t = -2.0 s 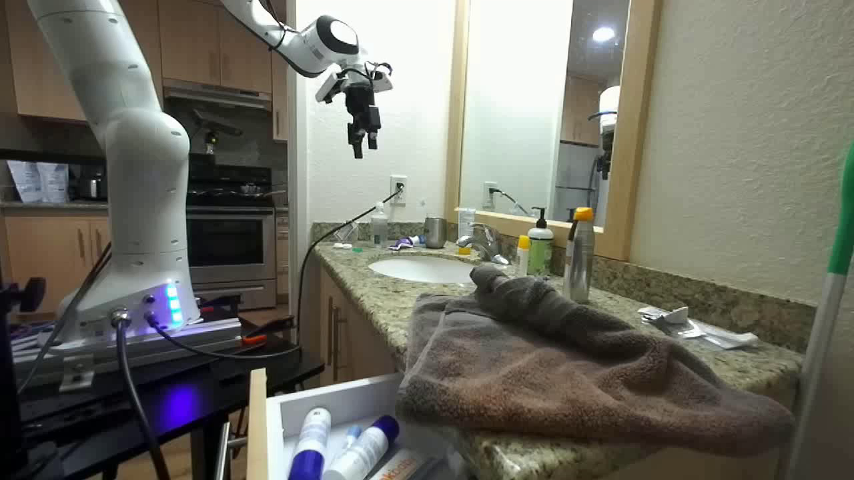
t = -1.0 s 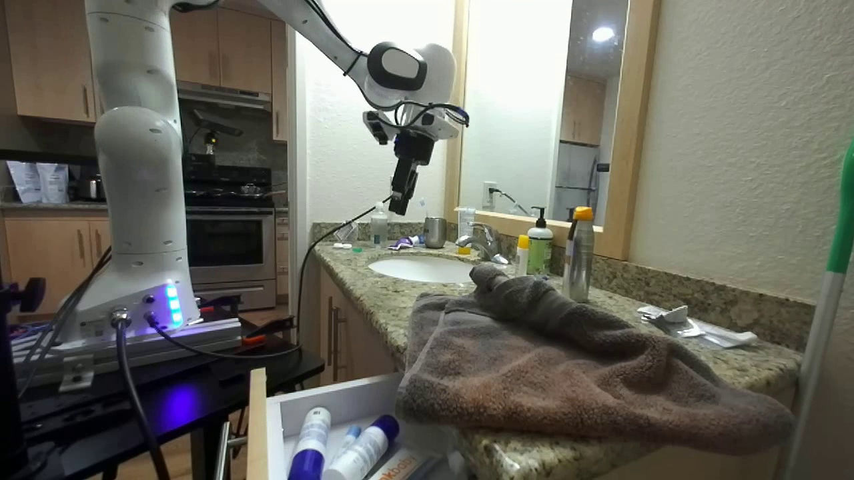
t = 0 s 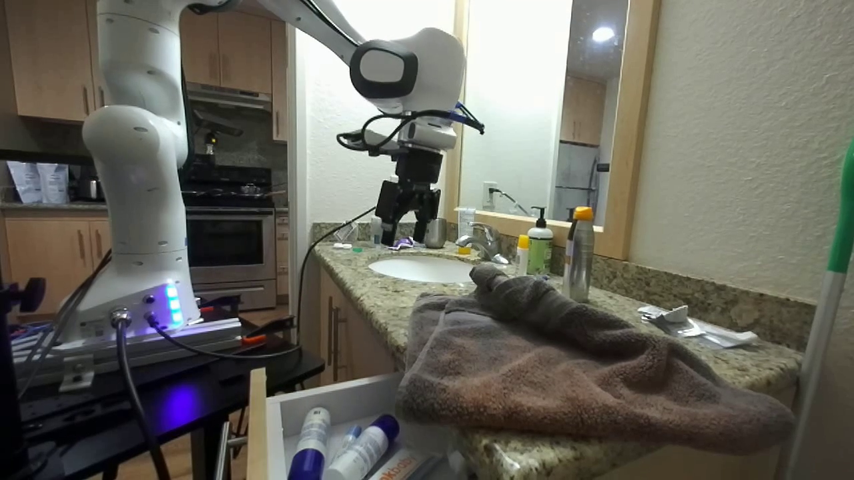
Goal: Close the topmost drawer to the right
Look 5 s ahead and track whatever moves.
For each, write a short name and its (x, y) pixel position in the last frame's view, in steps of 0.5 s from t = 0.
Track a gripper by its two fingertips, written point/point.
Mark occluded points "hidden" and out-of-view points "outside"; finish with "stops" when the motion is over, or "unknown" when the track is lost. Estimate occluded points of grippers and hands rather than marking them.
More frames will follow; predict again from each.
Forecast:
gripper: (390, 245)/(416, 243) (353, 287)/(405, 282) (321, 319)/(377, 321) (323, 334)/(386, 328) (279, 365)/(352, 352) (235, 398)/(314, 391) (234, 399)/(310, 399) (177, 429)/(242, 445) (180, 434)/(236, 461) (205, 426)/(256, 455) (197, 422)/(248, 449)

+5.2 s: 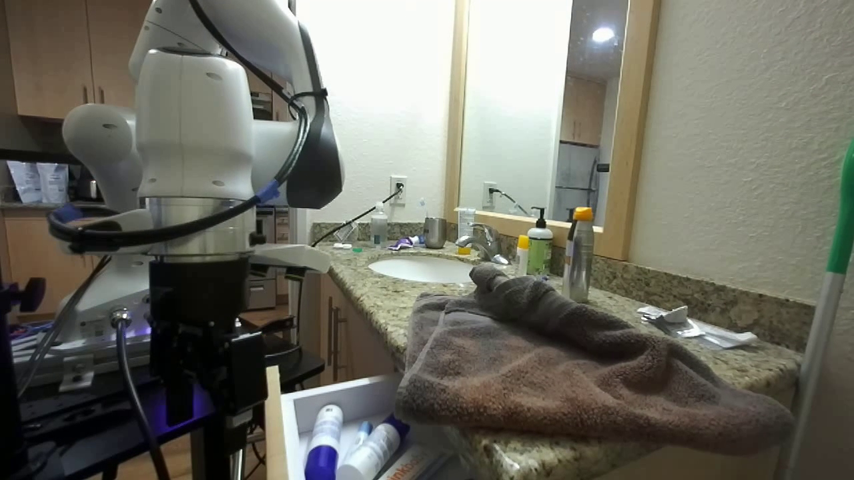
wooden drawer with metal handle: (356, 433) (356, 433) (367, 433) (387, 431) (397, 431) (401, 431) (404, 431) (404, 431) (408, 431) (435, 430) (458, 429)
gripper: (176, 425)/(228, 451) (165, 428)/(218, 456) (207, 422)/(262, 446) (228, 424)/(281, 450) (254, 401)/(305, 422) (300, 378)/(351, 394) (278, 383)/(334, 395) (208, 417)/(268, 436) (214, 424)/(274, 445) (269, 413)/(322, 432) (330, 402)/(376, 421)

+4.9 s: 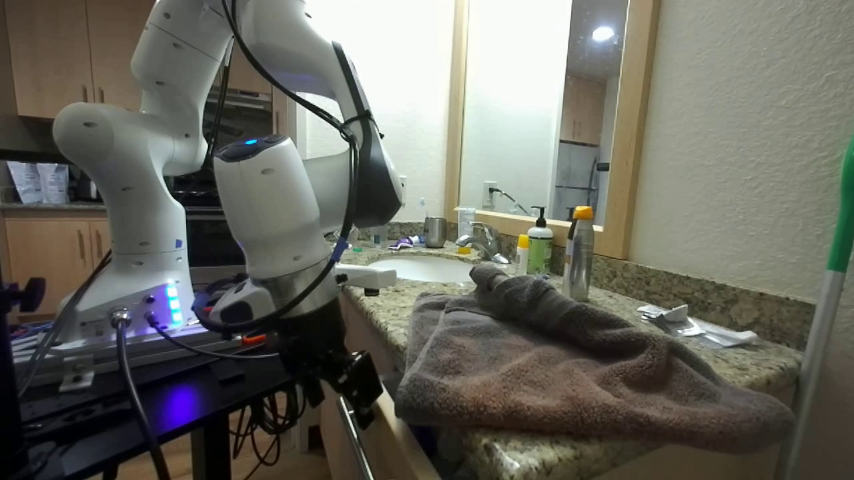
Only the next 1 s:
wooden drawer with metal handle: (455, 429) (468, 429) (481, 428)
gripper: (313, 408)/(361, 426) (349, 388)/(391, 411) (294, 394)/(351, 410)

